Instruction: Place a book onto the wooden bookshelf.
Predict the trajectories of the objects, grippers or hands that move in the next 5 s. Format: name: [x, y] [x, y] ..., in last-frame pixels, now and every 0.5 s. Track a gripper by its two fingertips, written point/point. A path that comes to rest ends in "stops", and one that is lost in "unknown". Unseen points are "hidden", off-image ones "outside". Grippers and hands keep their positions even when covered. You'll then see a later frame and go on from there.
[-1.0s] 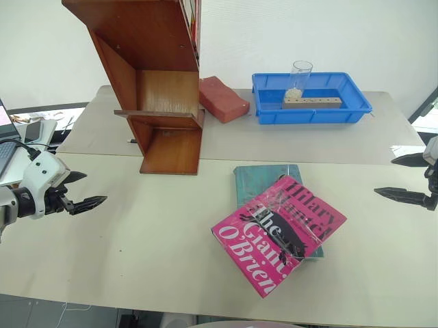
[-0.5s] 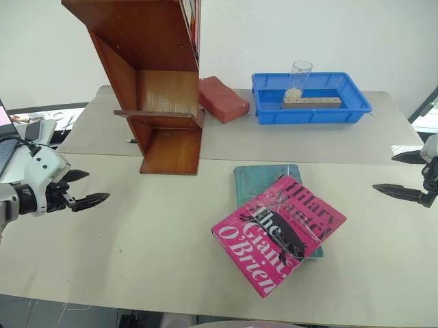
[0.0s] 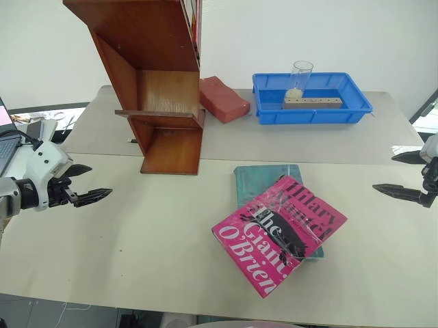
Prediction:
pink book: [276, 232] [280, 232] [277, 231] [267, 227] [257, 224] [253, 222] [243, 226] [232, 195] [227, 106] [185, 91] [171, 99]
left gripper: [92, 169]/[113, 190] [164, 183]/[168, 191] [210, 194]/[207, 197] [218, 194]/[214, 198] [225, 193]/[221, 200] [220, 210]/[216, 215] [230, 211]/[227, 217] [213, 184]/[210, 190] [209, 97]/[207, 114] [179, 82]/[178, 97] [155, 78]/[158, 108]
right gripper: [391, 159]/[372, 186] [375, 204]/[368, 214] [352, 233]/[351, 235] [327, 223]/[327, 225] [302, 213]/[302, 216] [294, 210]/[294, 213] [288, 209]/[288, 212] [305, 193]/[305, 196] [317, 147]/[316, 150] [316, 101]/[316, 104] [308, 101]/[308, 104]

